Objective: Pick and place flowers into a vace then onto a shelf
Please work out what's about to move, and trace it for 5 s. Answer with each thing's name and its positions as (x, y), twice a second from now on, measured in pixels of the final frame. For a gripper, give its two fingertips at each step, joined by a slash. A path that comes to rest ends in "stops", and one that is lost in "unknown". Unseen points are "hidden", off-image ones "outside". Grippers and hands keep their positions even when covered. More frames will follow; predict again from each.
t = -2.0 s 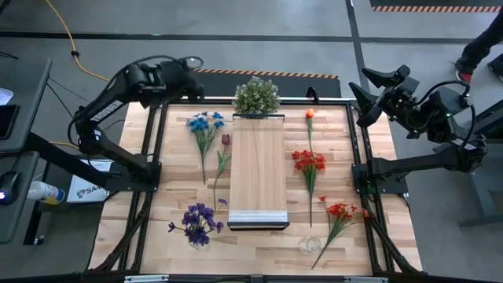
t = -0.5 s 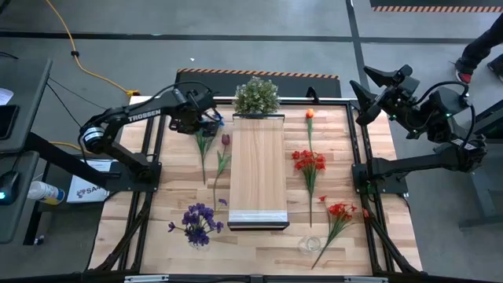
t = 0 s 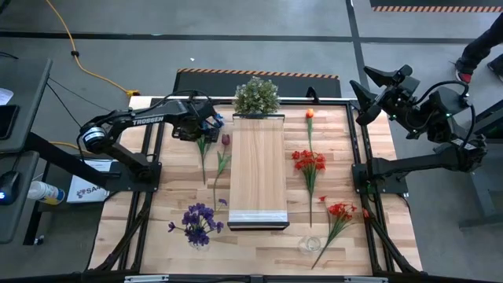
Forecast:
blue flower bunch: (204, 135) (204, 135) (204, 135) (203, 135) (201, 135) (199, 134) (197, 134) (190, 112) (180, 91) (163, 72) (173, 84)
robot's left gripper: (194, 141)/(209, 143) (196, 143)/(210, 143) (197, 144)/(211, 144) (195, 147)/(210, 148) (195, 147)/(207, 148) (197, 148)/(201, 148) (198, 144)/(200, 144) (194, 130)/(196, 129) (183, 105)/(185, 105) (175, 89)/(177, 89) (186, 98)/(187, 98)

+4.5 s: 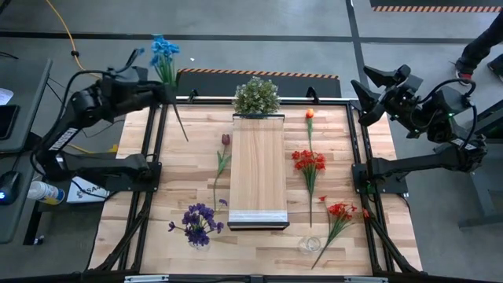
blue flower bunch: (163, 72) (173, 84) (184, 97) (175, 123) (162, 151) (149, 180) (141, 203) (135, 225) (128, 247) (132, 246) (136, 245)
robot's left gripper: (175, 89)/(177, 89) (186, 98)/(187, 98) (197, 116)/(197, 118) (197, 152)/(196, 155) (173, 178)/(173, 181) (170, 200)/(170, 203) (170, 229)/(170, 233) (165, 246)/(165, 250) (155, 249)/(155, 254) (154, 244)/(155, 249) (157, 236)/(157, 240)
robot's right gripper: (351, 80)/(361, 67) (351, 82)/(360, 68) (350, 83)/(359, 69) (346, 87)/(355, 74) (346, 87)/(354, 74) (345, 90)/(352, 77) stops

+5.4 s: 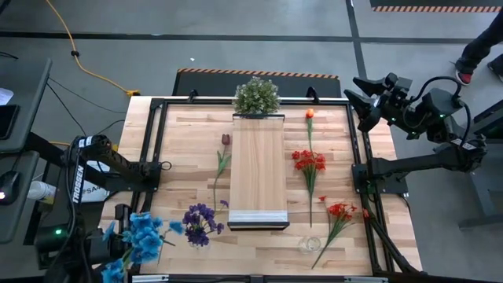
blue flower bunch: (141, 243) (160, 234) (172, 232) (177, 233) (184, 230) (185, 228) (186, 227) (187, 228) (188, 230) stops
robot's left gripper: (162, 237)/(162, 241) (175, 231)/(175, 235) (181, 231)/(181, 235) (186, 233)/(186, 237) (189, 228)/(189, 231) (190, 225)/(191, 228) (190, 226)/(191, 229) (191, 227)/(192, 231) (193, 229)/(194, 233) stops

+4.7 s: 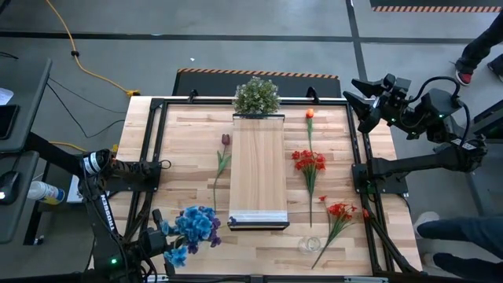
robot's left gripper: (192, 228)/(194, 234) (191, 226)/(194, 237) (190, 223)/(195, 240) (188, 221)/(195, 242) (186, 223)/(193, 243) (184, 224)/(191, 244) (177, 228)/(184, 247) (170, 230)/(179, 248) (163, 234)/(172, 252) (159, 241)/(166, 260) (164, 217)/(163, 241)

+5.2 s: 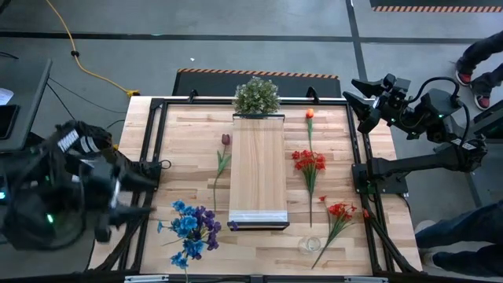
robot's left gripper: (160, 186)/(157, 210) (143, 120)/(140, 138) (141, 112)/(138, 128) (151, 117)/(151, 133) (181, 109)/(192, 118) (202, 102)/(217, 109) (196, 120)/(211, 127) (203, 139)/(217, 146) (211, 146)/(223, 153) (213, 156)/(225, 161) (212, 162)/(224, 166)

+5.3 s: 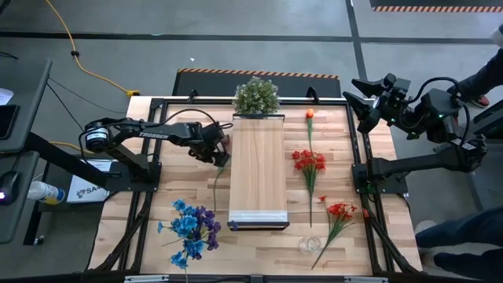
dark purple tulip: (221, 165) (221, 165) (221, 165) (221, 165) (221, 165) (217, 164) (213, 163) (212, 163) (211, 162) (206, 160) (204, 160)
robot's left gripper: (212, 163)/(224, 167) (212, 165)/(224, 168) (213, 166)/(225, 171) (213, 166)/(224, 171) (211, 164)/(222, 170) (206, 161)/(217, 167) (201, 159)/(213, 165) (201, 159)/(214, 165) (202, 159)/(212, 164) (204, 160)/(205, 161) (204, 155)/(205, 155)

